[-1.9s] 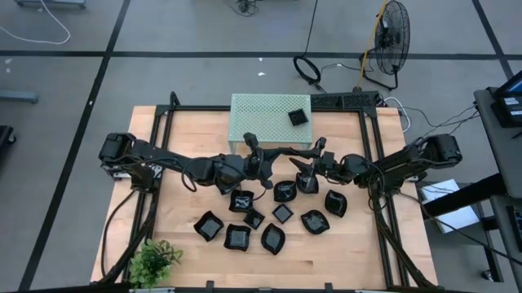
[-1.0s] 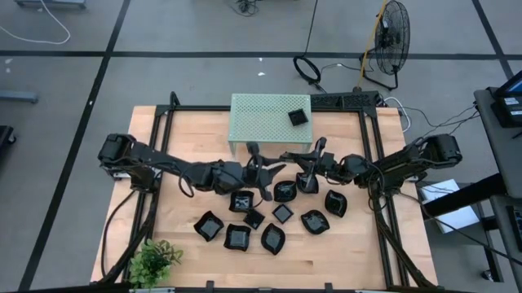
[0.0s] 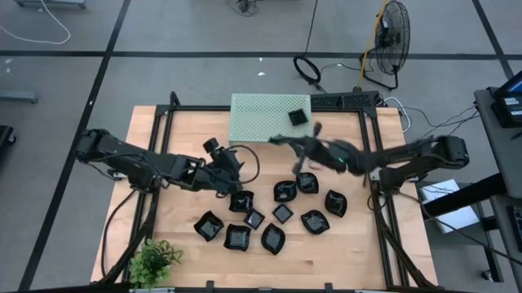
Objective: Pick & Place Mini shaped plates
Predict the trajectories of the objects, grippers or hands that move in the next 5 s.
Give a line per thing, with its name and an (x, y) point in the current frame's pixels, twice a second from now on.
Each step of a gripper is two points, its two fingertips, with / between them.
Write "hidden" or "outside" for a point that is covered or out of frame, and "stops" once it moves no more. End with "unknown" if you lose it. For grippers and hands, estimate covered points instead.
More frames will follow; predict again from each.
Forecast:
small black square plate: (277, 140) (289, 109) (301, 110) (301, 115) stops
robot's left gripper: (238, 151)/(244, 161) (238, 153)/(243, 163) (241, 153)/(246, 162) (241, 153)/(246, 162) (241, 153)/(246, 162) (241, 154)/(246, 164) (242, 154)/(246, 164) (242, 154)/(246, 164) (242, 156)/(247, 166) (250, 193)/(249, 204) (260, 206)/(256, 216)
robot's right gripper: (283, 136)/(283, 136) (297, 106)/(297, 106) (307, 110)/(307, 110) (308, 116)/(308, 116) (308, 117)/(308, 117) (306, 118)/(306, 118) (304, 114)/(305, 112) (305, 106)/(308, 102) (295, 136)/(295, 131) (295, 177)/(294, 171) (306, 191)/(303, 186)

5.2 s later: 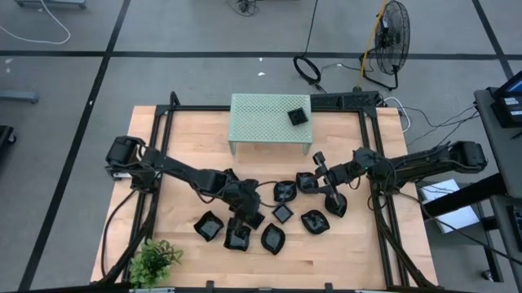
small black square plate: (254, 218) (254, 218) (254, 218) (254, 218) (254, 218) (254, 218) (255, 218) (256, 218) (263, 195) (271, 168) (276, 154)
robot's left gripper: (260, 209)/(256, 218) (259, 214)/(254, 223) (261, 209)/(256, 217) (261, 207)/(256, 216) (262, 208)/(257, 217) (261, 207)/(257, 216) (261, 208)/(257, 215) (259, 211)/(259, 212) (265, 194)/(265, 194) (271, 165)/(271, 165) (272, 152)/(272, 152)
robot's right gripper: (305, 191)/(303, 185) (303, 187)/(301, 181) (303, 187)/(301, 181) (303, 187)/(301, 182) (303, 187)/(301, 182) (303, 187)/(301, 182) (303, 187)/(301, 182) (303, 187)/(301, 182) (303, 187)/(301, 182) (301, 181)/(299, 176) (298, 166)/(298, 160)

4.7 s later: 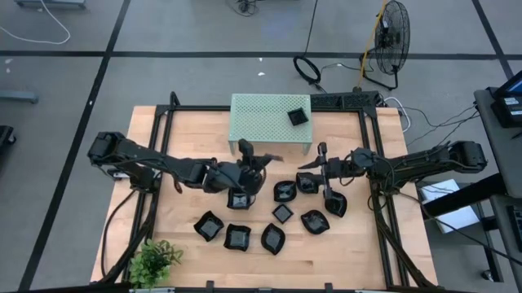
small black square plate: (274, 158) (277, 152) (274, 155) (272, 156) (272, 157) (272, 157) (276, 151) (281, 142) (285, 132) (293, 111) (296, 109)
robot's left gripper: (271, 157)/(271, 157) (272, 152)/(272, 152) (270, 156)/(270, 156) (269, 157)/(269, 157) (270, 157)/(270, 157) (271, 158)/(271, 159) (281, 172)/(281, 173) (266, 174)/(267, 180) (238, 180)/(238, 184) (233, 166)/(233, 169) (233, 169)/(233, 172)
robot's right gripper: (299, 174)/(298, 169) (294, 167)/(295, 157) (281, 160)/(285, 150) (279, 159)/(283, 150) (280, 158)/(282, 151) (280, 159)/(281, 155) (280, 157)/(280, 157) (280, 159)/(280, 159) (291, 135)/(291, 135) (301, 102)/(301, 102) (302, 107)/(302, 107)

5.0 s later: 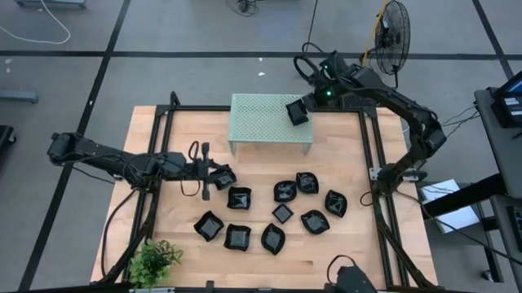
robot's right gripper: (302, 107)/(302, 107) (306, 108)/(306, 108) (305, 108)/(306, 108) (289, 110)/(291, 109) (270, 165)/(270, 161) (284, 201)/(286, 196) (287, 208)/(290, 204) (291, 214)/(293, 210) (287, 212)/(289, 208) stops

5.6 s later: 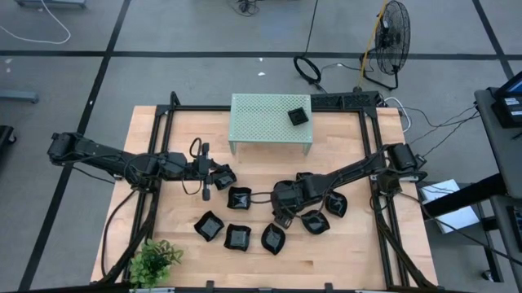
small black square plate: (282, 213) (282, 214) (281, 214) (281, 215) (285, 176) (290, 136) (297, 111) (297, 115) stops
robot's right gripper: (285, 211)/(287, 208) (288, 212)/(291, 209) (286, 213)/(288, 210) (285, 210)/(285, 210) (281, 187)/(281, 187) (295, 134)/(295, 134) (303, 111)/(303, 111) (303, 116)/(303, 116) (302, 112)/(302, 112) stops

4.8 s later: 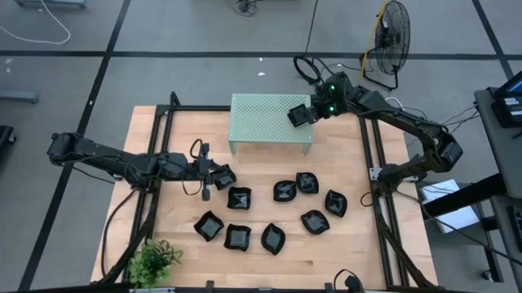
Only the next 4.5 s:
robot's left gripper: (232, 170)/(232, 173) (232, 170)/(232, 173) (231, 172)/(231, 174) (217, 161)/(220, 165) (215, 163)/(220, 170) (215, 168)/(221, 174) (219, 167)/(224, 174) (220, 167)/(223, 174) (220, 169)/(222, 172) (223, 169)/(223, 169)
robot's right gripper: (305, 112)/(306, 112) (304, 112)/(307, 111) (310, 119)/(312, 116) (313, 160)/(312, 153) (321, 169)/(320, 161) (321, 171)/(320, 163) (323, 176)/(320, 168) (321, 168)/(321, 160) stops

